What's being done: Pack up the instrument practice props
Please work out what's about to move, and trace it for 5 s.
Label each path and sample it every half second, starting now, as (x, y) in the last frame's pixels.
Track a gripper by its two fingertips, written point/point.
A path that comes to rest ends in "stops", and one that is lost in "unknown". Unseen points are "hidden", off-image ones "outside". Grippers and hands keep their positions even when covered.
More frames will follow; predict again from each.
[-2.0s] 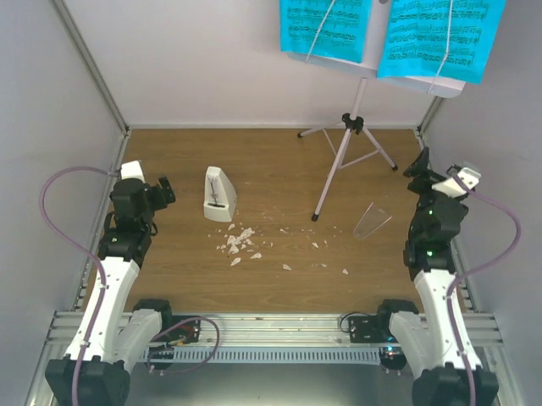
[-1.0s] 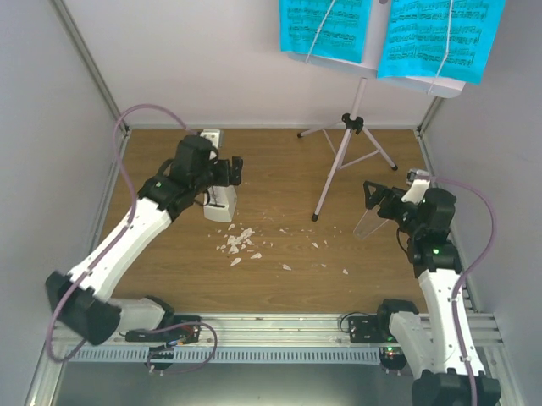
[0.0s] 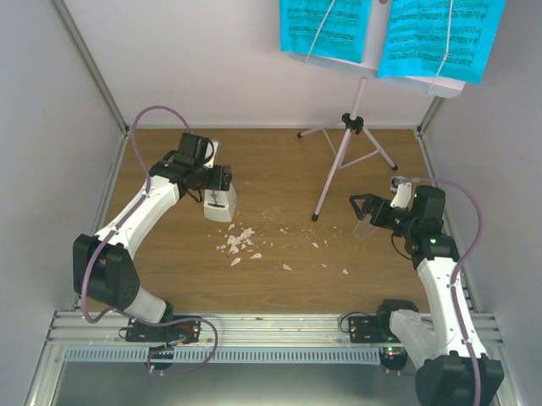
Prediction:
white metronome: (219, 195) (219, 195) (225, 200) (270, 244) (274, 248) stops
robot's left gripper: (206, 176)/(231, 178) (206, 173)/(225, 176) (214, 176)/(228, 179) (265, 214)/(278, 222) (271, 219)/(288, 231) (264, 204)/(294, 221) (177, 164)/(212, 168) (172, 183)/(206, 188) stops
robot's right gripper: (351, 199)/(374, 205) (348, 201)/(371, 207) (345, 204)/(368, 210) (332, 207)/(354, 209) (328, 206)/(350, 204) (322, 209)/(343, 205) (295, 228)/(317, 210) (285, 238)/(306, 215) (276, 241)/(295, 216) (270, 245)/(288, 220) (272, 243)/(292, 221)

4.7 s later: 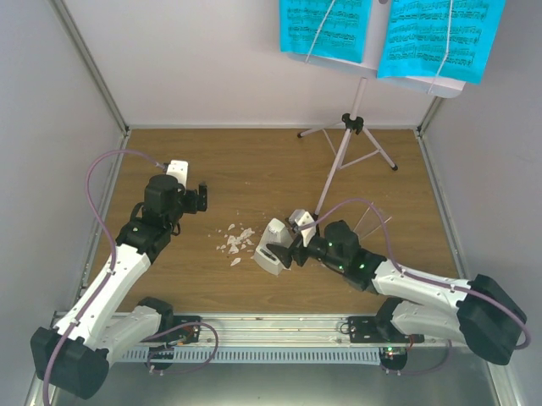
robot's left gripper: (170, 180)/(204, 184) (170, 180)/(204, 184) (171, 180)/(205, 184) (171, 180)/(206, 184) (172, 179)/(206, 184) (172, 179)/(206, 183) (191, 181)/(223, 189) (273, 198)/(301, 211) (279, 216)/(303, 224) stops
robot's right gripper: (268, 245)/(286, 220) (274, 243)/(294, 222) (273, 243)/(294, 222) (278, 238)/(296, 218) (280, 236)/(294, 218) (278, 241)/(291, 221) (279, 241)/(292, 215) (282, 239)/(296, 213) (285, 241)/(300, 216) (285, 243)/(301, 219) (286, 245)/(302, 222)

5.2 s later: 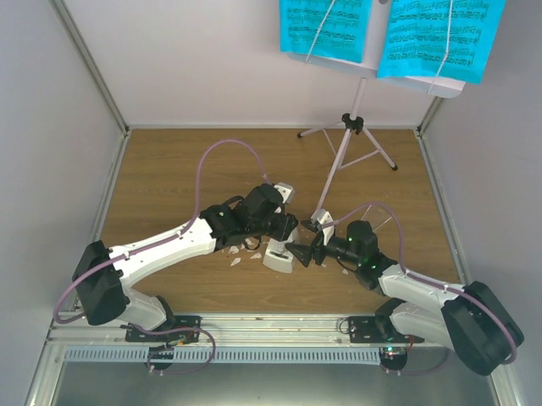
white metronome: (281, 247) (285, 250) (286, 253) (287, 253) (288, 253) (291, 253) stops
robot's left gripper: (282, 217)/(297, 224) (288, 222)/(300, 232) (291, 225)/(302, 236) (292, 224)/(303, 235) (290, 229)/(303, 240) (286, 232)/(303, 246) (264, 223)/(288, 241) (263, 228)/(280, 255) (282, 226)/(295, 252) (286, 229)/(295, 247) (290, 231)/(296, 244)
robot's right gripper: (286, 245)/(302, 223) (285, 245)/(300, 223) (284, 246)/(299, 224) (284, 244)/(299, 222) (284, 243)/(299, 221) (285, 241)/(301, 220) (292, 240)/(309, 217) (312, 232)/(335, 213) (316, 230)/(341, 214) stops

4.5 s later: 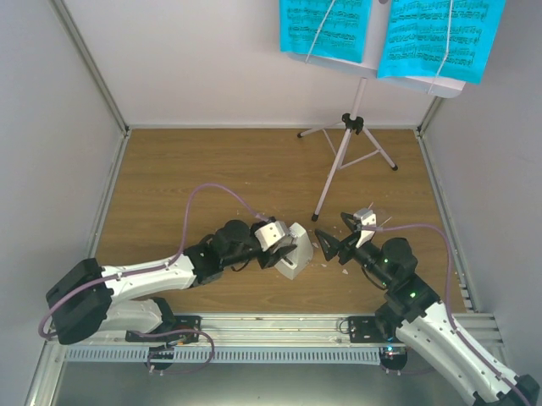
white metronome: (294, 252) (295, 252) (296, 253) (296, 253) (296, 253) (295, 252) (292, 249) (277, 234) (262, 218) stops
robot's left gripper: (286, 229)/(295, 247) (290, 231)/(296, 244) (287, 228)/(298, 250) (293, 206)/(312, 233) (300, 219)/(321, 243) (298, 224)/(313, 238) (294, 221)/(307, 231) (256, 190)/(271, 194) (252, 188)/(279, 194) (226, 191)/(255, 194) (205, 223)/(227, 219)
robot's right gripper: (316, 230)/(342, 214) (316, 230)/(342, 215) (317, 230)/(343, 214) (322, 217)/(351, 208) (331, 214)/(361, 218) (336, 216)/(365, 222) (337, 216)/(367, 222) (339, 215)/(368, 222) stops

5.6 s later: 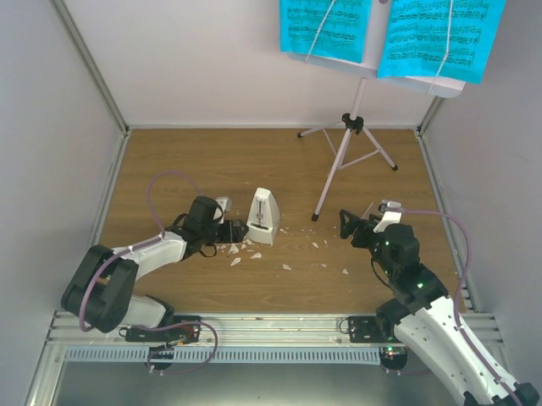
white metronome: (263, 217) (263, 217) (263, 217) (270, 218) (274, 219) stops
clear plastic metronome cover: (372, 222) (372, 222) (372, 222) (372, 222) (372, 222) (372, 222) (372, 222) (371, 221) (370, 220) (370, 221) (346, 214)
robot's left gripper: (227, 229)/(247, 229) (236, 230)/(254, 233) (226, 219)/(244, 220) (238, 225)/(254, 228) (236, 214)/(259, 221) (205, 165)/(236, 178) (194, 184)/(226, 197) (190, 183)/(223, 196) (191, 184)/(224, 196) (191, 185)/(224, 198) (217, 192)/(241, 211)
robot's right gripper: (342, 211)/(370, 216) (343, 212)/(371, 216) (344, 212)/(372, 216) (348, 210)/(376, 216) (344, 214)/(372, 220) (367, 217)/(391, 233) (371, 216)/(387, 225) (368, 223)/(379, 230) (368, 229)/(373, 232) (375, 231)/(376, 231) (352, 213)/(353, 214)

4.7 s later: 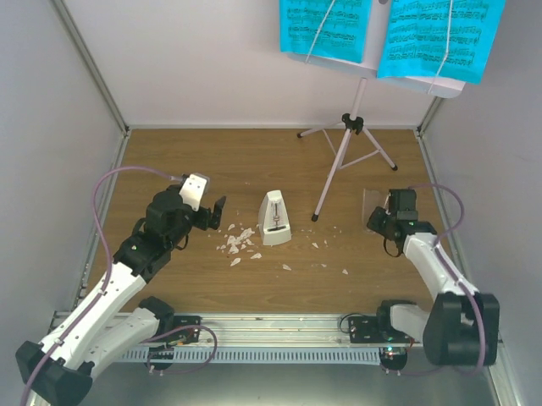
clear plastic metronome cover: (374, 210) (329, 222) (319, 252) (314, 267) (313, 272) (312, 277) (313, 278) (312, 278) (312, 279) (309, 280) (294, 259)
robot's left gripper: (192, 185)/(225, 198) (255, 217)/(268, 244) (299, 252)/(299, 283) (309, 276)/(306, 298) (305, 278)/(303, 297) (304, 283)/(303, 295) (304, 280)/(302, 296) (305, 283)/(303, 294) (306, 292)/(305, 296) (304, 293)/(304, 295) (295, 278)/(296, 279)
robot's right gripper: (378, 221)/(378, 221) (339, 230)/(340, 230) (329, 257)/(330, 257) (318, 277)/(319, 276) (316, 278)/(316, 278) (316, 279)/(317, 279) (318, 280)/(318, 280) (317, 281)/(318, 280) (318, 282)/(319, 281) (311, 275)/(322, 270) (322, 234)/(347, 232)

